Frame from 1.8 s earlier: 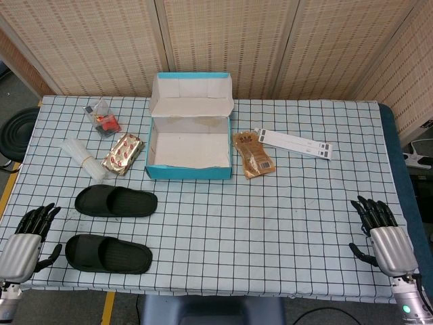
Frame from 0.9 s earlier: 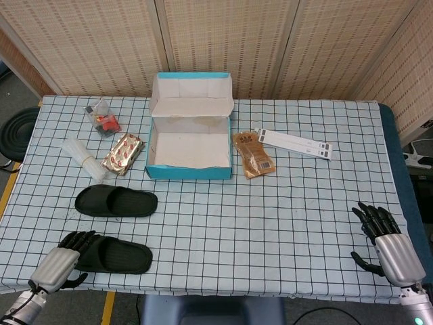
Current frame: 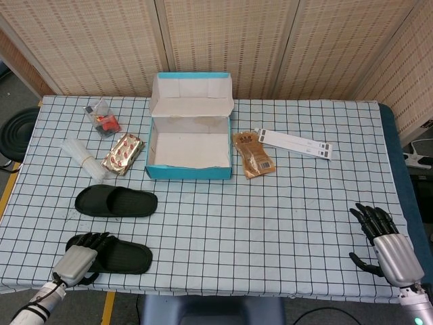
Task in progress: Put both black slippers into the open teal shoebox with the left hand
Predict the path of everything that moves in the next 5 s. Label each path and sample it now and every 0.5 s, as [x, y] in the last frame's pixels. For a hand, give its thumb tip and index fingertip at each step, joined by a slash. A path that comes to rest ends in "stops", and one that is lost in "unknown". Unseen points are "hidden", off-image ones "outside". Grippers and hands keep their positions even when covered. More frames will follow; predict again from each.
black slipper: [108, 254] [109, 255] [107, 256] [103, 253] [104, 236] [133, 195] [167, 162] [190, 143] [189, 141] [185, 146] [183, 156]
teal shoebox: [190, 127] [190, 127] [190, 127] [190, 127] [190, 127] [190, 127] [190, 127] [190, 127] [184, 126] stops
left hand: [98, 273]/[114, 236] [100, 272]/[112, 239] [99, 272]/[109, 241] [95, 270]/[104, 238] [95, 256]/[100, 220] [124, 214]/[129, 179] [157, 177]/[163, 146] [180, 154]/[186, 127] [178, 152]/[184, 125] [175, 158]/[180, 130] [180, 165]/[185, 141]
right hand: [350, 254]/[350, 209] [350, 254]/[349, 210] [349, 255]/[348, 210] [348, 255]/[347, 211] [347, 256]/[345, 211] [346, 254]/[344, 209] [348, 249]/[347, 205] [352, 244]/[352, 202] [353, 244]/[352, 202] [350, 247]/[349, 204] [348, 248]/[346, 206]

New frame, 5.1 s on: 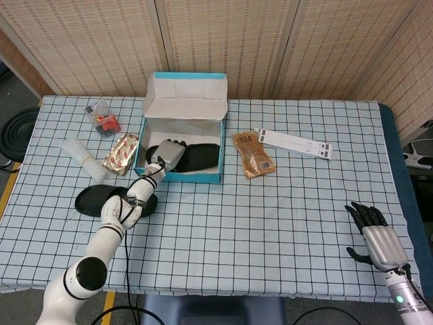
black slipper: [182, 158] [191, 160] [195, 159] stops
black slipper: [116, 201] [116, 201] [116, 201] [116, 201] [116, 201] [116, 201] [116, 201] [116, 202] [116, 188] [142, 165] [172, 147]
teal shoebox: [183, 129] [191, 131] stops
left hand: [181, 167]/[186, 144] [187, 167]/[200, 144] [191, 165]/[206, 136] [189, 166]/[204, 135] [144, 201]/[160, 166] [112, 220]/[123, 185] [111, 218]/[121, 184] [113, 216]/[121, 188] [113, 205]/[118, 174] [135, 183]/[139, 150] [163, 160]/[167, 131]
right hand: [348, 248]/[346, 207] [346, 250]/[344, 207] [346, 251]/[343, 208] [345, 252]/[341, 208] [336, 261]/[330, 217] [335, 263]/[328, 219] [335, 262]/[329, 218] [336, 261]/[329, 217] [331, 263]/[324, 220] stops

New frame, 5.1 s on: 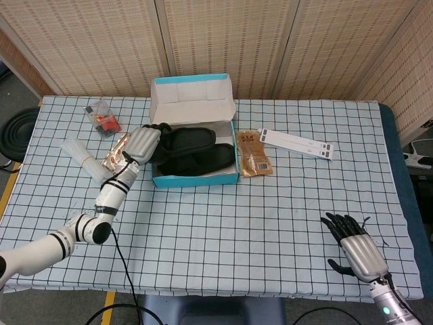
black slipper: [196, 159] [196, 159] [196, 159] [189, 162] [180, 171] [179, 180] [183, 183] stops
black slipper: [176, 144] [196, 146] [200, 144] [190, 148] [181, 157] [181, 165] [185, 165] [185, 162] stops
teal shoebox: [194, 131] [194, 131] [194, 131] [188, 132] [179, 139] [179, 147] [185, 150] stops
left hand: [167, 156]/[171, 129] [187, 156]/[193, 131] [190, 153]/[197, 130] [184, 159]/[189, 139] [177, 167]/[183, 148] [177, 175]/[183, 155] [175, 175]/[184, 153] [175, 171]/[191, 144] [169, 168]/[185, 139] [169, 168]/[186, 136] [169, 167]/[183, 138]
right hand: [329, 260]/[321, 218] [331, 259]/[323, 217] [330, 260]/[321, 219] [329, 261]/[321, 219] [328, 263]/[319, 221] [327, 264]/[318, 221] [327, 264]/[317, 221] [326, 265]/[317, 223] [323, 267]/[313, 225] stops

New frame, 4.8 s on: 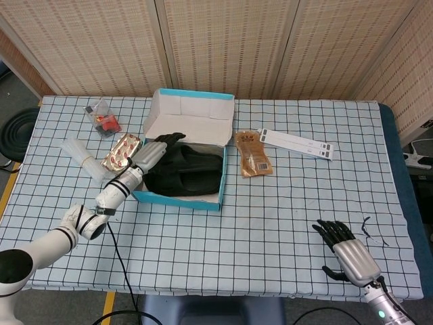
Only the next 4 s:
black slipper: [183, 183] [183, 181] [183, 177] [179, 169] [179, 170] [186, 175] [191, 178] stops
black slipper: [185, 160] [183, 160] [179, 158] [171, 153] [172, 153] [181, 156] [187, 158] stops
teal shoebox: [185, 150] [183, 148] [177, 145] [166, 139] [167, 140] [178, 144] [186, 147] stops
left hand: [169, 167]/[185, 136] [168, 168]/[180, 142] [165, 168]/[174, 146] [163, 168]/[170, 148] [164, 170]/[172, 149] [167, 170]/[180, 144] [163, 175]/[179, 131] [142, 192]/[148, 155] [64, 239]/[60, 202]

